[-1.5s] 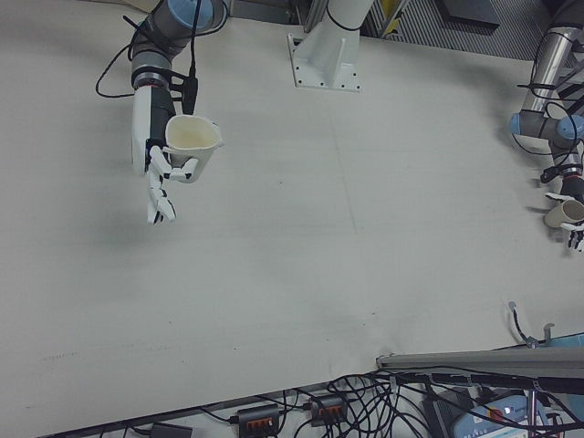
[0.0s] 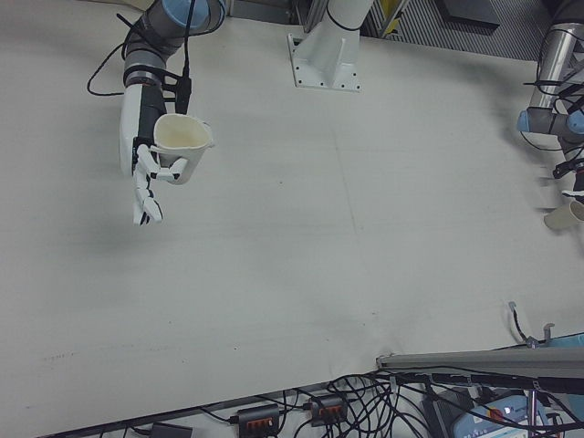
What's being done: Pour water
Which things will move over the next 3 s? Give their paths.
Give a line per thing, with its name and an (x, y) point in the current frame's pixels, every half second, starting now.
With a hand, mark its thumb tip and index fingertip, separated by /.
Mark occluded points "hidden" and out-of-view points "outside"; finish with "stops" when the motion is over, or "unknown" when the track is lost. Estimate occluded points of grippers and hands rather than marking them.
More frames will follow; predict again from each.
white paper cup: (182, 147) (147, 175) (120, 198) (94, 221) (86, 228) (82, 231) (78, 234)
left robot hand: (214, 144)/(184, 160) (176, 177)/(149, 193) (150, 199)/(121, 215) (125, 222)/(93, 236) (120, 223)/(68, 257) (120, 220)/(44, 277) (120, 216)/(21, 297)
right robot hand: (561, 193)/(582, 230) (575, 185)/(582, 224) outside outside outside outside outside

